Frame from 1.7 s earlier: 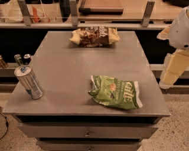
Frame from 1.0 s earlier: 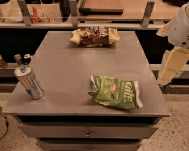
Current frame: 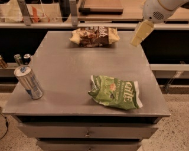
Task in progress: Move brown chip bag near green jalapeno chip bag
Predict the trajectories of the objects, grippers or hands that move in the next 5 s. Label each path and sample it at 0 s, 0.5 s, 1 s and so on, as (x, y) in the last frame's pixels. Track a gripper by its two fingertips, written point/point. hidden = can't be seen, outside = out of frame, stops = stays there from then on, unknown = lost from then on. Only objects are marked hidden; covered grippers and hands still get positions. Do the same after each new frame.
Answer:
brown chip bag: (95, 37) (95, 37) (95, 37) (95, 37) (95, 37) (95, 37) (95, 36) (95, 36) (95, 35) (97, 34) (99, 31)
robot gripper: (133, 45)/(133, 40) (127, 45)/(126, 41) (120, 44)/(119, 41) (113, 45)/(113, 41) (105, 45)/(106, 41) (104, 47)/(104, 44) (103, 46)/(104, 43) (104, 43)/(105, 41) (105, 38)/(105, 37) (107, 34)/(107, 33) (107, 29)/(108, 28)

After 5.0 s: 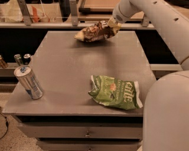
brown chip bag: (99, 31) (102, 28) (105, 25) (108, 24) (110, 29) (112, 34) (109, 41) (105, 48) (103, 53) (108, 56) (110, 57)
robot gripper: (107, 29)/(108, 28) (110, 22)/(111, 21) (112, 15)/(113, 14) (114, 12)/(115, 11) (115, 16)/(116, 15) (117, 20)/(117, 19) (114, 28)/(115, 27) (112, 37)/(112, 36) (113, 45)/(113, 44) (118, 49)/(119, 47) (122, 50)/(122, 49)

